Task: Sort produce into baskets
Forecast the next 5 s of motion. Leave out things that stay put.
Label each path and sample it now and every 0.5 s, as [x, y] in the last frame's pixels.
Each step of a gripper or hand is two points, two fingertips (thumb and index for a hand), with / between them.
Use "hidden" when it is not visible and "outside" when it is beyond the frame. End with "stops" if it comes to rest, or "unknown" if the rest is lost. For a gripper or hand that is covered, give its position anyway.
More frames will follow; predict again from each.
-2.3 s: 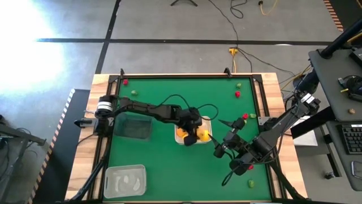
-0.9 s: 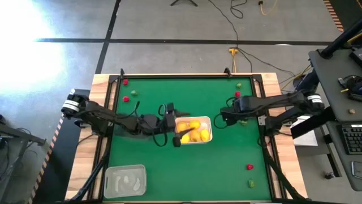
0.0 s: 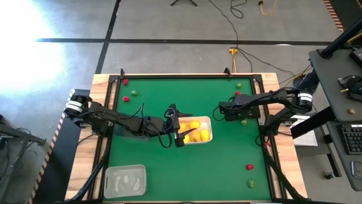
robot's left gripper: [193, 116]/[196, 128] [193, 115]/[196, 127] [191, 111]/[195, 122] [170, 102]/[175, 112] [158, 103]/[164, 111] [167, 96]/[172, 104] [182, 98]/[181, 107] [182, 97]/[180, 103] [186, 99]/[183, 105] [183, 98]/[180, 103] [184, 95]/[181, 101]
robot's right gripper: [240, 118]/[247, 117] [238, 117]/[243, 116] [227, 103]/[229, 102] [192, 101]/[193, 99] [183, 103]/[186, 100] [196, 99]/[200, 93] [212, 113]/[215, 107] [216, 113]/[220, 107] stops

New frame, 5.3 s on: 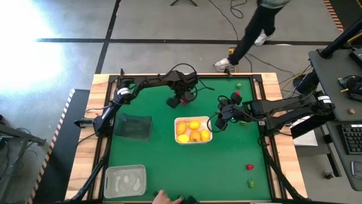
small red fruit: [183, 102] hidden hidden hidden hidden hidden hidden hidden [134, 128] stops
hand on the left: [182, 198]/[162, 191] [186, 201]/[170, 188] [181, 202]/[169, 192] [174, 203]/[165, 198] outside outside outside outside outside outside outside
robot's left gripper: [185, 97]/[181, 102] [187, 99]/[181, 102] [188, 102]/[185, 103] [186, 105]/[185, 106] [182, 98]/[181, 99] [171, 105]/[171, 107] [142, 121]/[143, 122] [131, 127]/[133, 128] [135, 121]/[139, 124] [130, 94]/[135, 97] [128, 96]/[131, 100]
robot's right gripper: [216, 112]/[219, 106] [216, 112]/[219, 106] [216, 112]/[219, 106] [216, 112]/[219, 106] [216, 112]/[219, 106] [215, 112]/[218, 106] [215, 113]/[218, 106] [214, 118]/[216, 111] [218, 121]/[220, 114] stops

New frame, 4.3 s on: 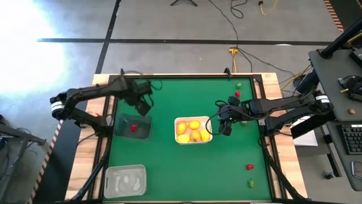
small red fruit: hidden hidden [126, 99] [126, 99] [126, 99] hidden hidden hidden [127, 133] stops
robot's left gripper: [135, 101]/[139, 105] [128, 95]/[132, 98] [126, 96]/[129, 101] [125, 95]/[128, 103] [126, 98]/[128, 104] [128, 105]/[128, 106] [134, 125]/[135, 126] [128, 127]/[129, 128] [131, 124]/[134, 129] [128, 89]/[133, 91] [127, 77]/[132, 78]
robot's right gripper: [218, 120]/[220, 113] [219, 122]/[222, 116] [219, 122]/[222, 116] [218, 122]/[220, 116] [218, 122]/[221, 116] [220, 123]/[222, 117] [213, 124]/[215, 118] [215, 145]/[215, 138] [221, 142]/[222, 134] stops

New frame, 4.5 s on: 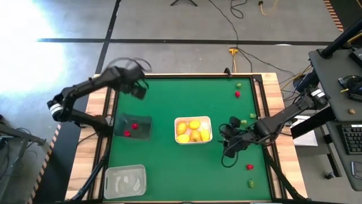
small red fruit: hidden hidden hidden [125, 82] [125, 82] [124, 83] [127, 84] [131, 86] stops
clear plastic basket: [125, 181] [125, 181] [125, 181] [125, 181] [125, 181] [125, 183] [128, 185] [133, 185] [135, 185] [132, 185] [128, 183]
hand on the left: outside outside outside [126, 195]/[106, 192] [128, 198]/[110, 195] [130, 200]/[112, 195] [129, 201]/[114, 196] [128, 201]/[117, 197] [126, 202]/[116, 197] [125, 201]/[113, 195] [124, 200]/[112, 194]
robot's left gripper: [128, 89]/[133, 91] [127, 77]/[132, 78] [126, 79]/[131, 80] [126, 76]/[131, 76] [125, 80]/[126, 80] [125, 81]/[125, 81] [125, 83]/[125, 83] [137, 79]/[137, 79] [137, 83]/[141, 85] [134, 83]/[140, 85] [131, 84]/[136, 86]
robot's right gripper: [218, 141]/[220, 134] [220, 142]/[221, 134] [224, 140]/[226, 133] [226, 139]/[227, 132] [226, 138]/[227, 131] stops

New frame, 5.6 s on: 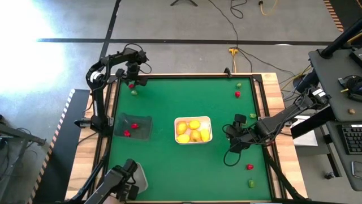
small red fruit: [131, 86] [130, 86] [137, 86] [144, 87] hidden hidden hidden hidden hidden hidden hidden
robot's left gripper: [129, 86]/[134, 87] [130, 86]/[132, 87] [131, 80]/[131, 81] [142, 83]/[143, 84] [135, 82]/[139, 85] [142, 82]/[145, 87] [145, 84]/[147, 90] [144, 86]/[147, 92] [146, 89]/[146, 89] [145, 92]/[145, 92] [134, 120]/[134, 121]
robot's right gripper: [227, 136]/[228, 129] [227, 136]/[228, 129] [225, 133]/[226, 126] [223, 133]/[225, 126] [226, 136]/[228, 129] [222, 130]/[224, 124] [218, 127]/[220, 121] [218, 128]/[220, 121] [218, 128]/[221, 122] [216, 133]/[218, 127] [219, 152]/[221, 146]

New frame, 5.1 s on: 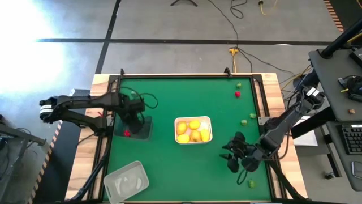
robot's left gripper: [133, 123]/[133, 124] [137, 125]/[138, 127] [154, 122]/[157, 128] [170, 134]/[170, 143] [177, 135]/[178, 143] [177, 136]/[178, 143] [176, 154]/[175, 162] [171, 157]/[171, 167] [182, 161]/[182, 174] [194, 160]/[194, 172] [195, 162]/[195, 170]
robot's right gripper: [220, 155]/[222, 148] [224, 157]/[227, 151] [239, 164]/[243, 157] [248, 172]/[251, 161] [251, 174]/[252, 163] [250, 172]/[249, 166] [223, 171]/[223, 169] [194, 169]/[194, 165] [193, 171]/[193, 162] [201, 177]/[202, 169] [200, 174]/[201, 166]

